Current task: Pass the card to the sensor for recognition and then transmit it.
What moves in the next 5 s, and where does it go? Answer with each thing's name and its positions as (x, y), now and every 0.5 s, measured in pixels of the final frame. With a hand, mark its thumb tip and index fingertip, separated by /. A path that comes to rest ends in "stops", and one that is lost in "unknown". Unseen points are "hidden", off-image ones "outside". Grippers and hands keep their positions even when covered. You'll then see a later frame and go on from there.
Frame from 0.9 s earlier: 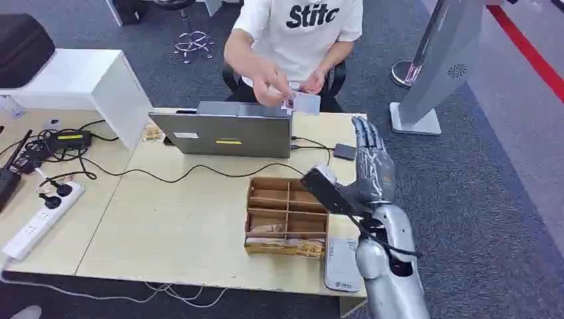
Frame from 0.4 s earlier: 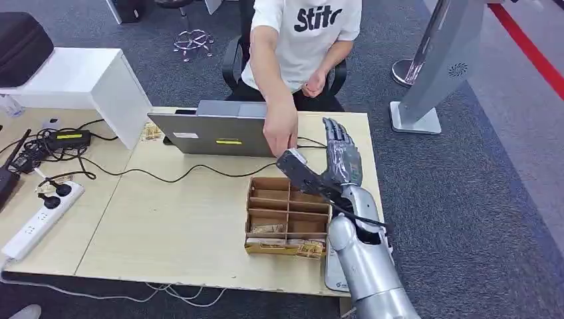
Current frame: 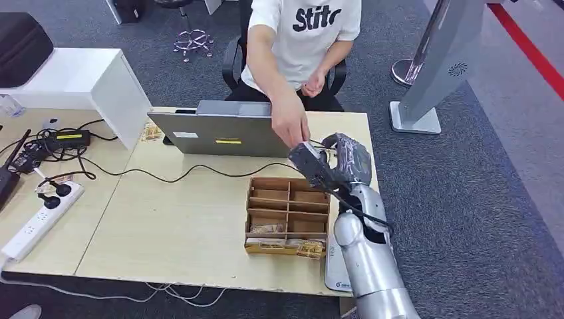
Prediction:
white ID card: (314, 152) (359, 135) (366, 215) (356, 237) (348, 243) (367, 215) (341, 165) (313, 138) (307, 78) (302, 89) hidden
robot hand: (321, 157)/(323, 143) (362, 143)/(366, 126) (370, 222)/(376, 210) (359, 242)/(362, 228) (348, 245)/(352, 231) (364, 219)/(371, 206) (341, 172)/(343, 155) (315, 152)/(321, 129) (322, 192)/(347, 133) (341, 266)/(360, 201) (293, 304)/(279, 241)
human hand on the left: (308, 139)/(302, 148) (308, 70)/(317, 68) (290, 71)/(292, 80) (287, 75)/(288, 84) (287, 73)/(291, 80) (299, 81)/(305, 91) (323, 129)/(318, 140) (309, 122)/(303, 139) (293, 75)/(297, 85) (264, 91)/(262, 101) (258, 95)/(253, 110)
human hand on the right: (306, 85)/(302, 91) (308, 83)/(303, 89) (290, 76)/(285, 82) (287, 78)/(283, 85) (289, 82)/(285, 90) (296, 85)/(290, 95) (301, 89)/(297, 97) (304, 91)/(300, 97) (301, 85)/(296, 92) (299, 91)/(296, 95) (296, 90)/(293, 95)

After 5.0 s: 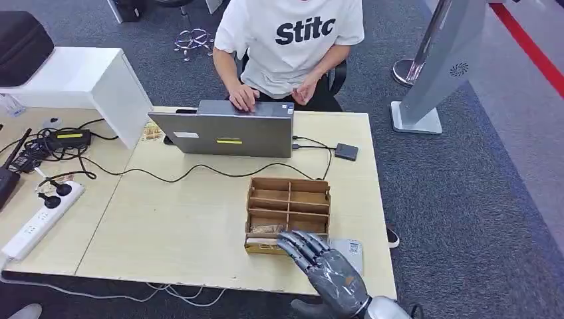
yellow patterned card: (309, 249) (309, 249) (309, 249) (309, 249) (309, 249) (309, 249) (312, 246) (317, 228) (323, 204) (286, 145) (280, 108)
robot hand: (293, 304)/(279, 241) (298, 301)/(282, 242) (310, 287)/(297, 232) (311, 278)/(300, 222) (310, 272)/(300, 217) (310, 266)/(301, 218) (313, 255)/(309, 226) (319, 234)/(320, 217) (326, 208)/(331, 193) (288, 149)/(295, 131) (283, 115)/(289, 98)
human hand on the left: (258, 95)/(253, 110) (256, 93)/(252, 109) (255, 97)/(249, 112) (255, 96)/(251, 111) (256, 95)/(251, 110) (256, 95)/(250, 111) (255, 95)/(249, 111) (256, 96)/(250, 110) (257, 97)/(252, 111) (256, 80)/(254, 92) (274, 107)/(269, 120)

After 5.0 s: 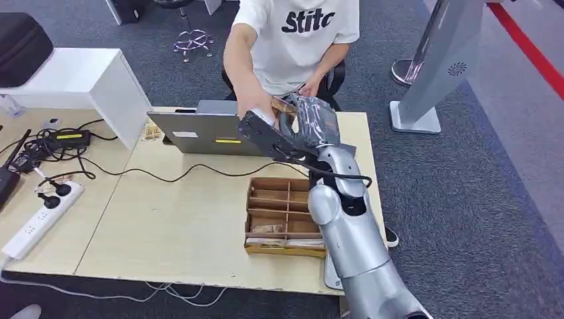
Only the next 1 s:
yellow patterned card: (280, 108) (283, 50) (296, 83)
robot hand: (283, 115)/(289, 98) (297, 99)/(306, 77) (471, 201)/(514, 226)
human hand on the left: (274, 107)/(269, 120) (277, 49)/(279, 66) (295, 77)/(296, 87)

